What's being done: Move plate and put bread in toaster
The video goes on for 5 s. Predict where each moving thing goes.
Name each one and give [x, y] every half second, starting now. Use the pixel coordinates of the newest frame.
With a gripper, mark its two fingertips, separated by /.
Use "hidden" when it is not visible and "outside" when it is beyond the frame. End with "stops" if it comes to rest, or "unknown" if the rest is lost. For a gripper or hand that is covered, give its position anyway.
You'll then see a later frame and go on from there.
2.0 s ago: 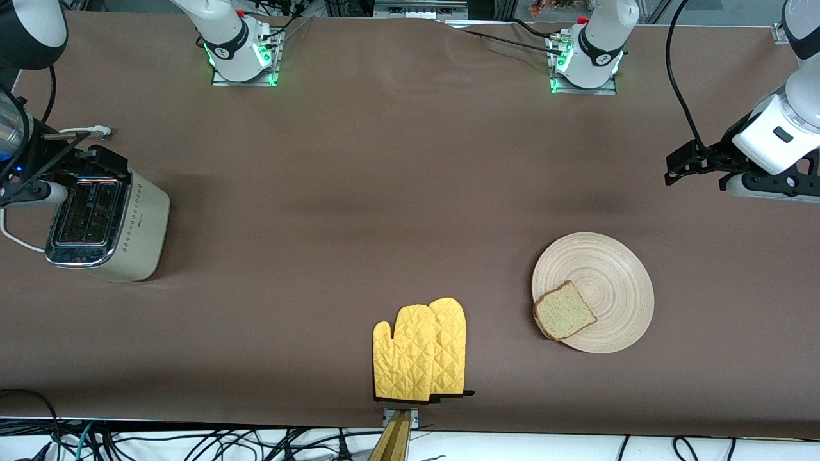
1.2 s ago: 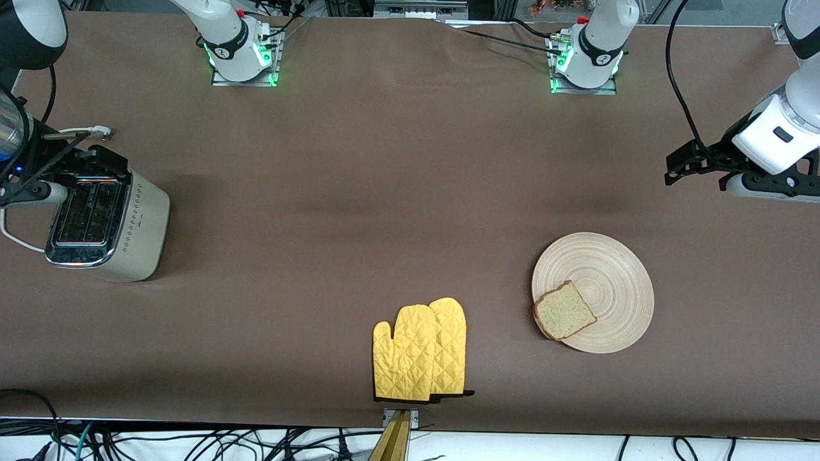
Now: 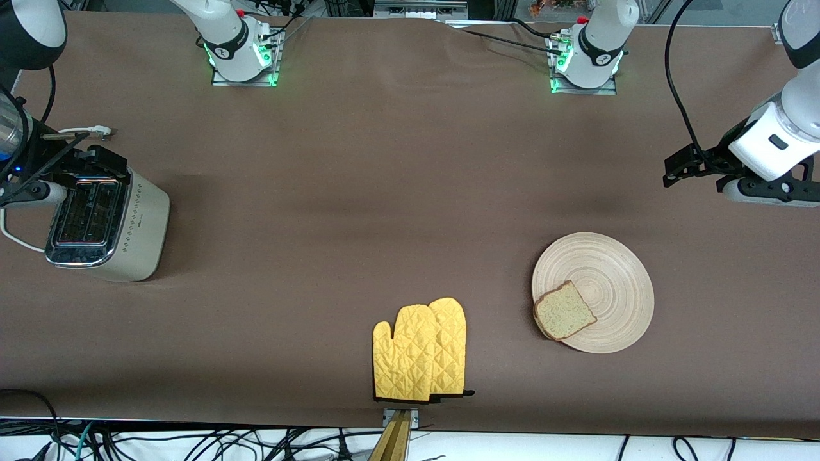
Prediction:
round wooden plate: [593, 292] [593, 292] [593, 292] [593, 292] [593, 292] [593, 292] [593, 292] [593, 292] [577, 285] [528, 263] [484, 243]
slice of bread: [565, 311] [565, 311] [565, 311] [565, 311] [565, 311] [565, 311] [565, 311] [565, 311] [547, 300] [492, 267] [445, 240]
robot's left gripper: [667, 182]/[715, 186] [668, 183]/[715, 187] [662, 192]/[708, 195] [664, 195]/[710, 198] [671, 203]/[708, 205] [678, 228]/[690, 236] [664, 260]/[670, 266] [633, 275]/[634, 277] [626, 277]/[626, 277] [597, 272]/[597, 272] [507, 238]/[508, 239]
robot's right gripper: [76, 184]/[125, 180] [75, 184]/[125, 181] [75, 185]/[125, 181] [75, 185]/[125, 181] [81, 188]/[130, 184] [95, 195]/[142, 191] [99, 196]/[145, 193] [144, 207]/[189, 202] [166, 217]/[210, 212] [176, 224]/[218, 219] [201, 226]/[239, 221]

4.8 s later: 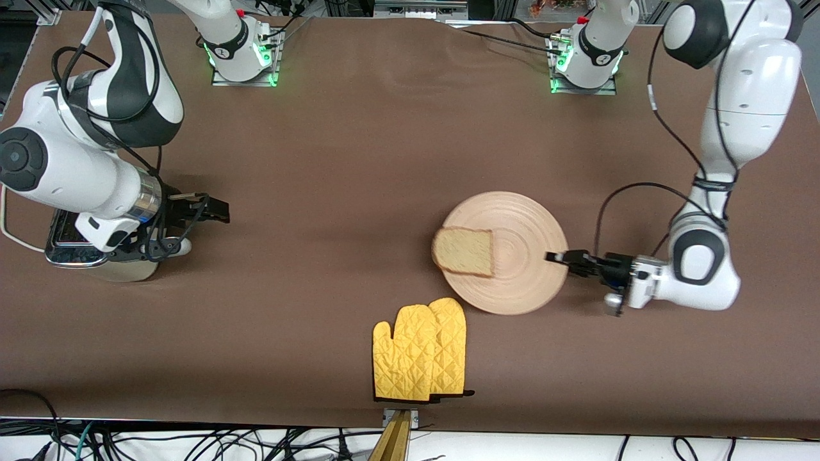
round wooden plate: [504, 252] [464, 233] [449, 226] stops
slice of bread: [464, 251] [427, 229] [413, 220] [414, 220] [414, 220] [414, 220] [414, 220] [416, 221] [420, 222] [391, 225] [315, 224]
robot's left gripper: [549, 256]/[550, 257] [488, 233]/[489, 234] [493, 229]/[497, 236] [564, 227]/[585, 242] [624, 218]/[664, 232] [666, 187]/[720, 199] [667, 170]/[718, 178] [666, 168]/[717, 175] [666, 168]/[717, 174] [682, 173]/[733, 177] [680, 179]/[731, 186]
robot's right gripper: [183, 224]/[224, 219] [218, 230]/[253, 226] [253, 237]/[283, 236] [301, 236]/[331, 237] [340, 228]/[368, 232] [370, 215]/[398, 222] [375, 214]/[403, 221] [388, 215]/[398, 218] [397, 214]/[400, 215] [378, 217]/[380, 217] [295, 218]/[298, 218]

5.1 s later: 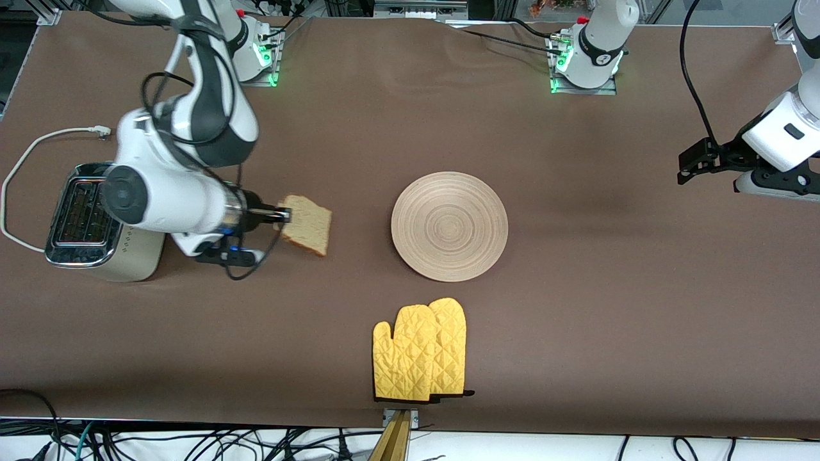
slice of bread: [305, 224] [194, 203] [104, 180] [45, 186] [34, 203] [41, 206] [46, 207] [53, 207] [60, 208] stops
robot's right gripper: [284, 217]/[286, 217] [167, 197]/[170, 197] [72, 171]/[76, 171] [7, 176]/[12, 176] outside/[3, 192] [12, 200]/[17, 200] [16, 200]/[21, 201] [24, 198]/[29, 198] [37, 199]/[42, 200] [47, 198]/[51, 198] [37, 197]/[41, 197]

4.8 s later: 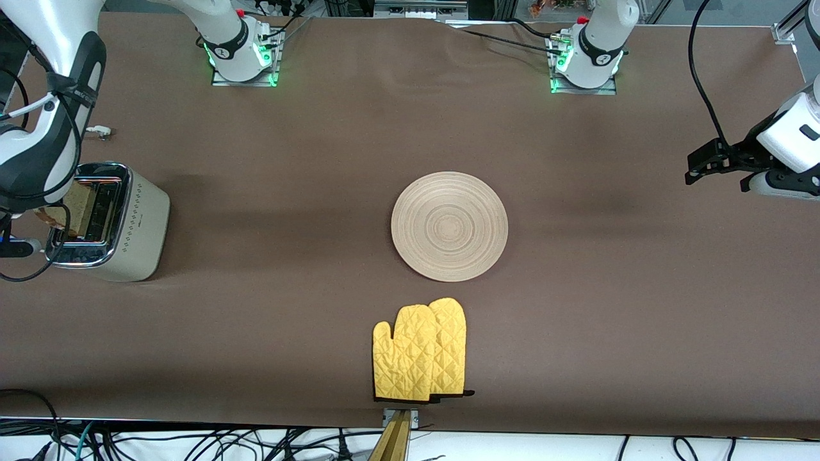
robot's right gripper: [44, 197]/[48, 197] [24, 198]/[28, 198] [48, 212]/[52, 212] [63, 218]/[67, 218] [50, 223]/[74, 225] [47, 233]/[93, 233] [94, 233]/[141, 225] [110, 232]/[156, 223] [110, 230]/[155, 223] [101, 216]/[144, 212] [67, 193]/[116, 189]

